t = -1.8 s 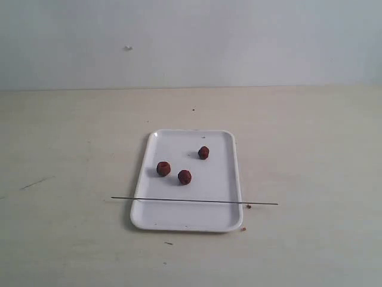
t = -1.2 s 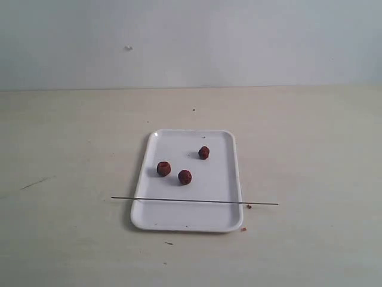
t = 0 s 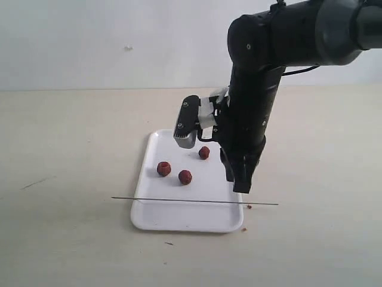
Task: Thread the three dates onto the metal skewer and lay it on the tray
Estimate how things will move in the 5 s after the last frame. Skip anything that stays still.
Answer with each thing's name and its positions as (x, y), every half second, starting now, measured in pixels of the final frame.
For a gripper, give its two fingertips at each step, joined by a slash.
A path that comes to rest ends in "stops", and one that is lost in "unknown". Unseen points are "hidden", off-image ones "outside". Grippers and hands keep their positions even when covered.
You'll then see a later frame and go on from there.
thin metal skewer: (195, 201) (195, 201) (195, 201) (195, 201) (196, 197) (198, 179) (209, 121) (252, 96) (272, 103) (292, 110) (298, 113)
robot's left gripper: outside outside outside outside outside outside outside outside outside outside (141, 133)/(146, 136)
robot's right gripper: (232, 181)/(232, 177) (218, 203)/(220, 184) (218, 212)/(221, 193) (215, 214)/(218, 196) (216, 206)/(216, 201) (216, 191)/(216, 190) (208, 130)/(209, 129) (276, 109)/(277, 109) (288, 131)/(289, 131) (291, 128)/(292, 128) (305, 128)/(306, 128)

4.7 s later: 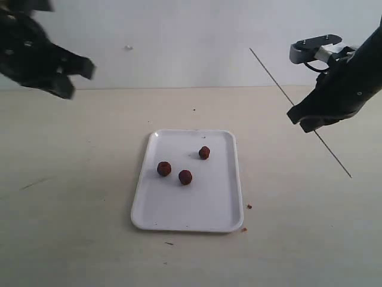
thin metal skewer: (300, 112) (297, 114) (295, 112) (295, 112) (294, 112) (294, 112) (293, 111) (289, 114) (269, 134) (253, 149) (245, 153)
robot's left gripper: (65, 89)/(66, 89) (147, 135)/(171, 147) (157, 154)/(180, 167) (157, 157)/(180, 171) (155, 165)/(178, 179) (154, 169)/(178, 182) (159, 174)/(169, 180) (156, 132)/(167, 134) (147, 99)/(156, 94) (159, 104)/(168, 98) (159, 116)/(168, 110)
robot's right gripper: (303, 128)/(304, 128) (299, 129)/(300, 129) (297, 129)/(298, 129) (296, 129)/(297, 128) (296, 129)/(297, 128) (296, 128)/(297, 128) (295, 128)/(296, 128) (291, 132)/(292, 131) (273, 174)/(274, 174) (266, 165)/(266, 164) (257, 174)/(258, 174)

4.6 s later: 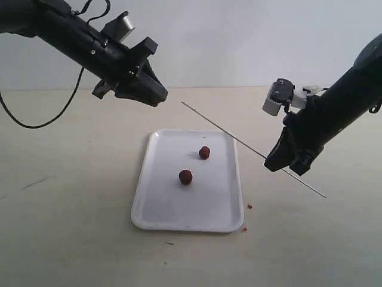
thin metal skewer: (254, 149) (243, 154) (244, 158) (244, 160) (244, 158) (244, 155) (241, 152) (235, 147) (227, 141) (220, 135) (218, 128)
robot's left gripper: (158, 104)/(167, 98) (161, 115)/(170, 108) (165, 111)/(174, 104) (168, 119)/(177, 112) (160, 113)/(168, 105) (162, 113)/(171, 106) (169, 116)/(177, 108) (178, 118)/(187, 111) (193, 121)/(202, 114) (194, 119)/(207, 109) (173, 115)/(195, 96)
robot's right gripper: (266, 168)/(266, 168) (257, 175)/(257, 175) (258, 179)/(258, 179) (257, 179)/(257, 178) (258, 178)/(258, 177) (258, 176)/(258, 175) (255, 173)/(255, 172) (248, 165)/(248, 164) (235, 161)/(235, 160) (226, 155)/(226, 154) (226, 152)/(226, 152)

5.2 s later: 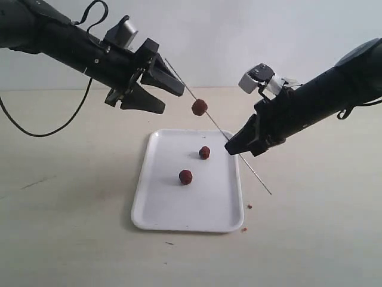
thin metal skewer: (218, 126) (246, 132) (250, 136) (251, 136) (251, 136) (251, 135) (250, 137) (237, 152) (217, 166) (215, 159) (213, 145)
dark red date: (199, 108) (229, 109) (233, 113) (234, 114) (234, 113) (234, 113) (233, 113) (219, 126) (196, 141) (197, 135) (200, 127)
dark red date: (185, 177) (185, 177) (185, 177) (185, 177) (185, 177) (186, 177) hidden (166, 96) (168, 84) (171, 88) (183, 94)
robot's left gripper: (166, 112)/(186, 94) (159, 139)/(183, 144) (166, 162)/(199, 168) (170, 176)/(204, 174) (177, 184)/(210, 178) (181, 184)/(201, 180) (177, 169)/(190, 165) (165, 99)/(174, 90) (167, 89)/(175, 80) (169, 93)/(177, 84) (186, 100)/(196, 92)
robot's right gripper: (226, 151)/(226, 150) (246, 149)/(247, 149) (252, 154)/(253, 153) (252, 153)/(253, 153) (252, 152)/(253, 152) (252, 152)/(253, 152) (252, 152)/(252, 152) (234, 167)/(235, 167) (217, 183)/(218, 183) (215, 178)/(216, 178) (212, 166)/(213, 166)

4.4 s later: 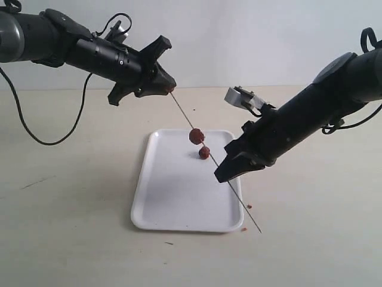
thin metal skewer: (215, 162) (213, 148) (211, 133) (214, 122) (242, 124) (258, 130) (266, 134) (266, 134) (266, 134) (266, 134) (262, 142)
dark red date: (196, 136) (199, 129) (202, 121) (210, 116) (238, 120) (254, 125) (262, 129) (262, 129) (262, 129) (262, 129) (256, 137)
dark red date: (168, 87) (181, 93) (193, 99) (208, 105) (235, 109) (249, 114) (257, 118) (257, 118) (257, 118) (257, 118) (252, 126)
robot's left gripper: (167, 92)/(176, 83) (181, 98)/(190, 89) (203, 108)/(213, 101) (198, 112)/(219, 98) (188, 122)/(219, 107) (178, 137)/(214, 132) (188, 142)/(224, 148) (187, 141)/(222, 148) (188, 148)/(223, 153) (193, 153)/(215, 157) (200, 141)/(209, 141)
robot's right gripper: (215, 179)/(216, 179) (215, 172)/(215, 172) (206, 146)/(207, 146) (205, 141)/(205, 141) (234, 143)/(234, 143) (265, 146)/(265, 146) (263, 150)/(263, 150) (263, 150)/(263, 150) (263, 150)/(263, 150) (263, 150)/(263, 150) (259, 155)/(260, 155)

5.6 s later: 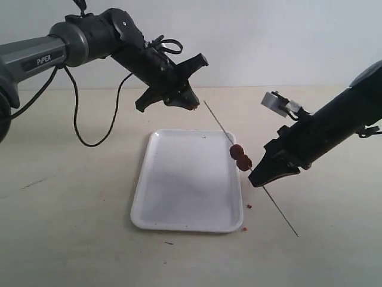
thin metal skewer: (251, 169) (249, 170) (236, 170) (235, 166) (228, 159) (220, 137) (220, 116) (221, 113) (222, 122) (213, 130) (205, 151)
dark red date: (244, 163) (242, 165) (229, 163) (230, 159) (224, 152) (217, 133) (220, 116) (220, 115) (221, 124) (213, 131) (205, 151)
dark red date: (237, 152) (235, 154) (221, 152) (223, 148) (219, 141) (216, 122) (220, 106) (220, 105) (221, 114) (212, 122) (204, 140)
dark red date: (193, 104) (193, 97) (195, 97) (195, 97) (197, 93) (207, 91) (220, 95) (220, 95) (219, 104) (210, 111) (202, 129)
robot's left gripper: (192, 108)/(199, 103) (190, 102)/(200, 95) (191, 102)/(201, 94) (192, 102)/(202, 94) (192, 99)/(202, 92) (207, 96)/(217, 91) (220, 99)/(231, 94) (213, 107)/(239, 96) (182, 78)/(188, 75) (146, 83)/(146, 83) outside
robot's right gripper: (250, 182)/(250, 183) (248, 186)/(248, 186) (234, 184)/(235, 184) (235, 180)/(236, 180) (229, 176)/(230, 176) (211, 148)/(211, 149) (213, 124)/(214, 124) (213, 123)/(214, 123) (215, 133)/(216, 133) (201, 147)/(202, 147) (184, 172)/(185, 172)

